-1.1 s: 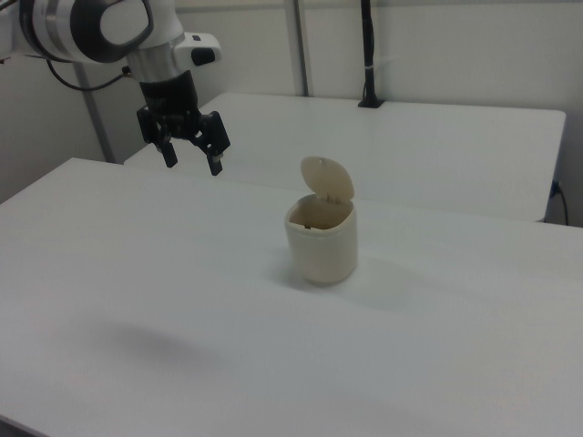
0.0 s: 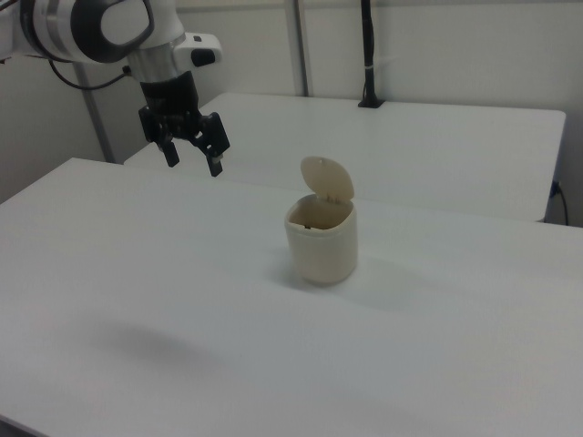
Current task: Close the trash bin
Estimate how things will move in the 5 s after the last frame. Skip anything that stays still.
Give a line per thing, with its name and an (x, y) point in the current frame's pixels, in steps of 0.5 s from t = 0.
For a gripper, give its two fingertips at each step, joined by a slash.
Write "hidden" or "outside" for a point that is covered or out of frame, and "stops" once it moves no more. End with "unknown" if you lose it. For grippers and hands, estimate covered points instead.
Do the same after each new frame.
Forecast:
gripper: (217, 173)/(177, 165) (214, 171)/(184, 156) (253, 153)/(235, 128) (301, 129)/(292, 106) (319, 122)/(319, 122) (324, 131)/(324, 131) (328, 145)/(328, 144) (332, 153)/(332, 152) (331, 158)/(331, 157) (327, 162)/(326, 162) (328, 172)/(327, 171)

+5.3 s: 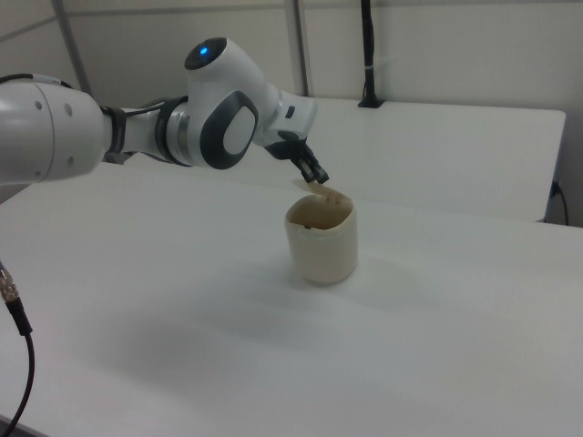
cream trash bin lid: (322, 191) (321, 199) (320, 206) (320, 208) stops
gripper: (326, 179)/(325, 179) (318, 193)/(318, 193) (312, 204)/(312, 204) (313, 215)/(312, 215) (312, 216)/(312, 216) (295, 195)/(294, 195) (225, 178)/(213, 166) (197, 179)/(168, 170) (207, 175)/(170, 166) (212, 169)/(173, 155) (202, 169)/(163, 157)

